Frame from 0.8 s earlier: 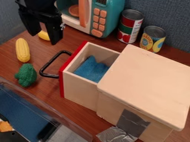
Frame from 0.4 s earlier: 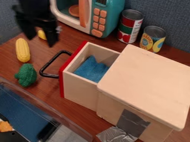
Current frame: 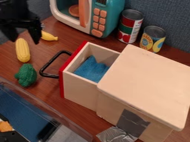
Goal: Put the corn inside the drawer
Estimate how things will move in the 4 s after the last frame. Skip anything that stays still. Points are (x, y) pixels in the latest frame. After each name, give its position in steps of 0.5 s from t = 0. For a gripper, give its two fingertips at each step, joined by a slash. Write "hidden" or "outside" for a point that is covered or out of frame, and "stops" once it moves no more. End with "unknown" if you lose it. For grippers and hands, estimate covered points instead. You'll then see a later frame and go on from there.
yellow toy corn: (23, 50) (23, 50) (18, 50) (13, 49) (15, 45) (25, 37) (34, 29) (59, 39) (75, 46)
black robot gripper: (13, 42)/(37, 44) (4, 48)/(29, 47) (1, 52)/(25, 49) (1, 55)/(24, 51) (6, 55)/(28, 51) (16, 48)/(37, 45) (26, 40)/(45, 39) (50, 50)/(70, 50) (65, 56)/(85, 58)

